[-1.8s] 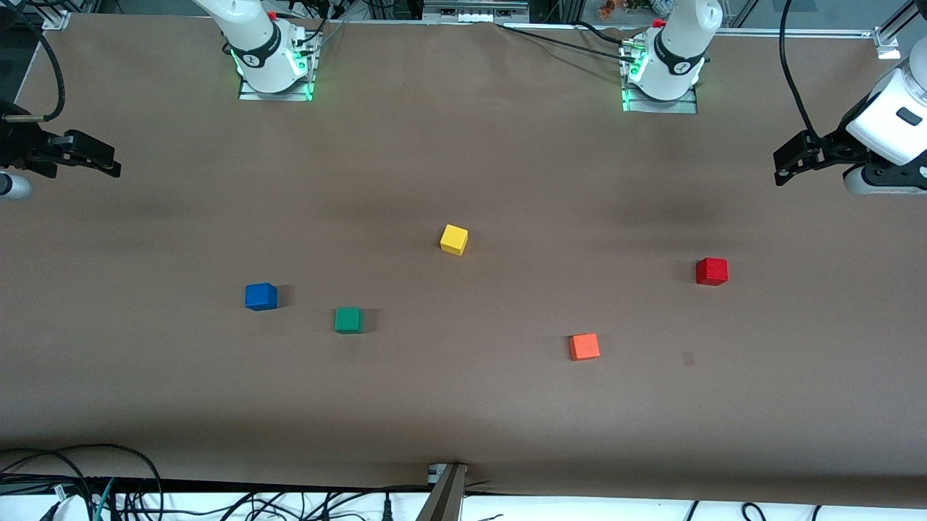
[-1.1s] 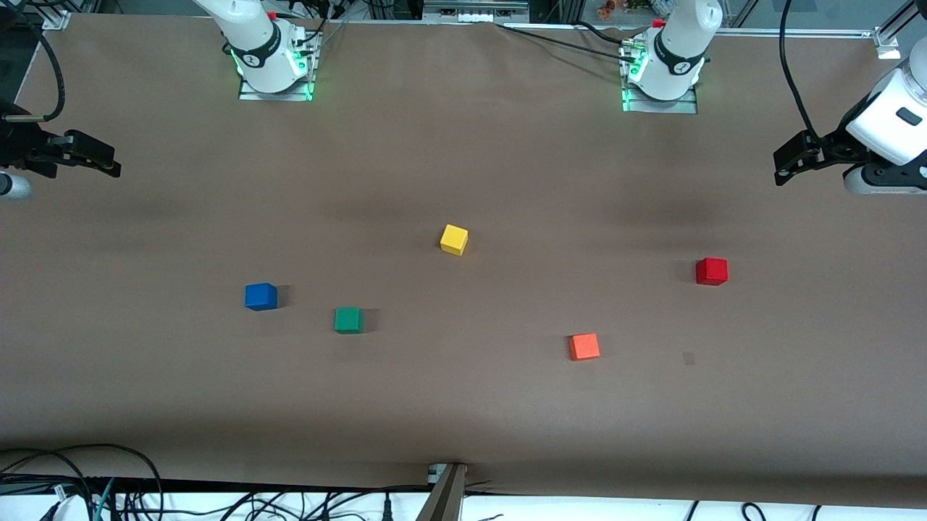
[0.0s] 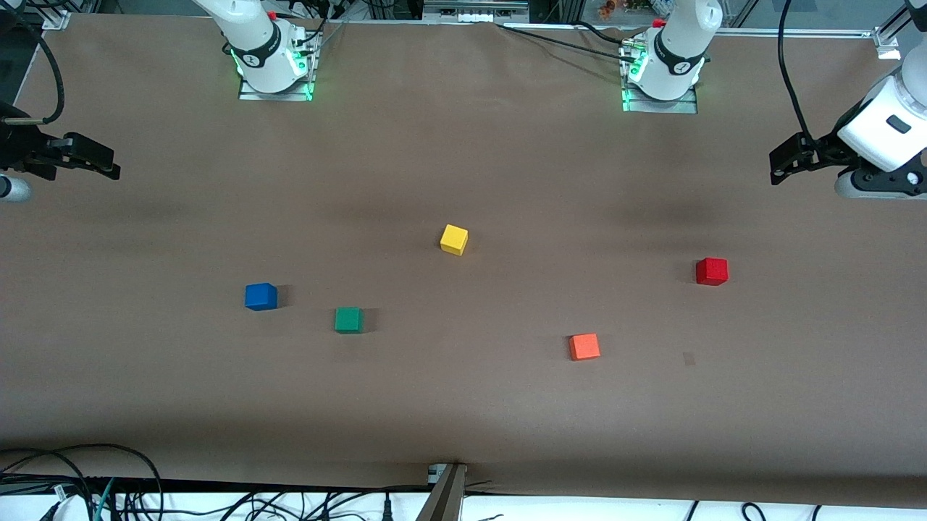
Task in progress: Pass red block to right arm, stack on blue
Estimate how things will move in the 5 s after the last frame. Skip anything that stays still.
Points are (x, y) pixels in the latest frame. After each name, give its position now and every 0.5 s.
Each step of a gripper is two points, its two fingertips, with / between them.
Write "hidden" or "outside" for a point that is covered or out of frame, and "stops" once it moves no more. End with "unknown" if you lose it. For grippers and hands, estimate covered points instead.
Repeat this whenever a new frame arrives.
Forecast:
red block: (711, 271) (711, 271) (711, 271) (711, 271) (711, 271) (711, 271) (712, 271) (715, 275) (700, 277) (642, 271) (583, 262)
robot's left gripper: (775, 178)/(837, 180) (759, 198)/(817, 200) (728, 259)/(778, 262) (723, 269)/(768, 272) (702, 275)/(742, 278) (697, 270)/(736, 274) (695, 265)/(725, 268) (708, 271)/(730, 273) (688, 266)/(712, 271) (633, 254)/(654, 266) (573, 244)/(585, 265)
robot's right gripper: (57, 175)/(116, 174) (58, 175)/(116, 175) (58, 177)/(116, 177) (58, 178)/(116, 178) (59, 179)/(117, 178) (61, 181)/(118, 180) (64, 183)/(121, 182) (81, 194)/(136, 193) (107, 201)/(156, 198) (203, 218)/(235, 212) (289, 229)/(303, 226)

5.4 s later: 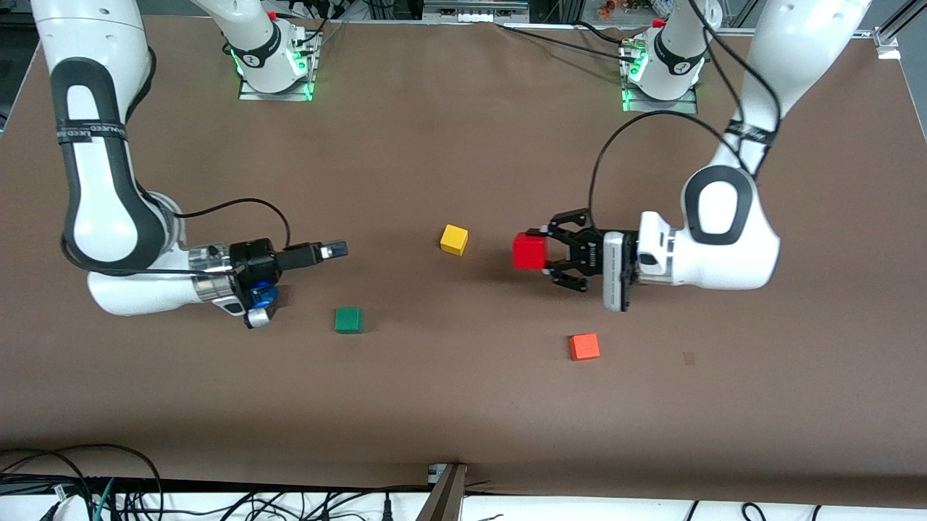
red block: (529, 252) (475, 254) (441, 251) (428, 257) (418, 254) (384, 263) (345, 273) (298, 287) (257, 294) (241, 292) (246, 288)
robot's left gripper: (528, 234)/(530, 261) (462, 235)/(463, 264) (438, 236)/(440, 265) (427, 243)/(429, 272) (413, 239)/(417, 268) (421, 235)/(427, 283) (454, 257)/(462, 309) (524, 261)/(525, 314) (597, 243)/(594, 292) (646, 218)/(652, 263) (695, 195)/(725, 231)
robot's right gripper: (345, 244)/(347, 246) (397, 250)/(398, 256) (417, 247)/(419, 254) (433, 246)/(438, 253) (438, 249)/(441, 252) (426, 257)/(429, 261) (369, 276)/(378, 276) (301, 293)/(321, 289) (245, 299)/(270, 295) stops

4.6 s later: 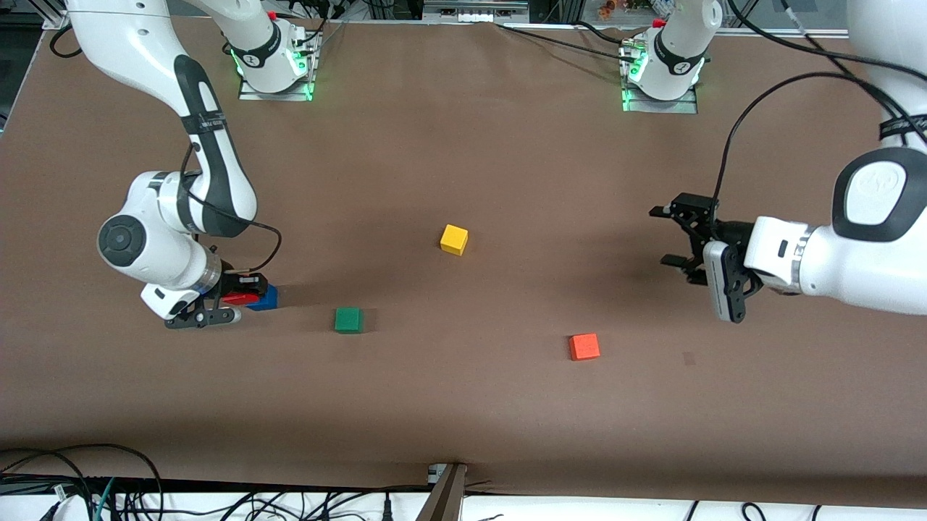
robot's left gripper: (653, 212)/(663, 256) (710, 196)/(746, 229) (755, 191)/(810, 213) (780, 193)/(844, 204) (776, 190)/(839, 198) (768, 188)/(827, 196) (765, 185)/(826, 195) stops

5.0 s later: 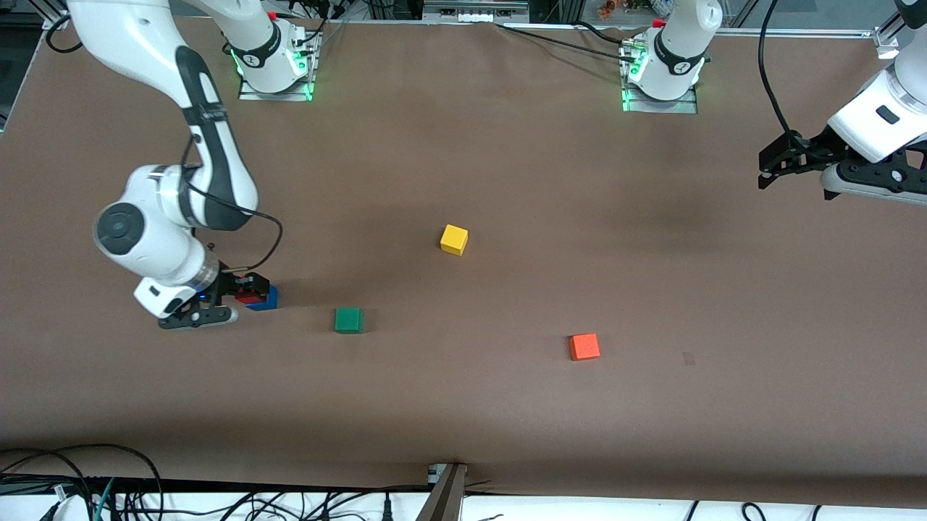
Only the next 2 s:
robot's right gripper: (222, 302)/(263, 297) (157, 275)/(205, 270) (100, 231)/(154, 226) (30, 163)/(93, 159) (42, 155)/(103, 151)

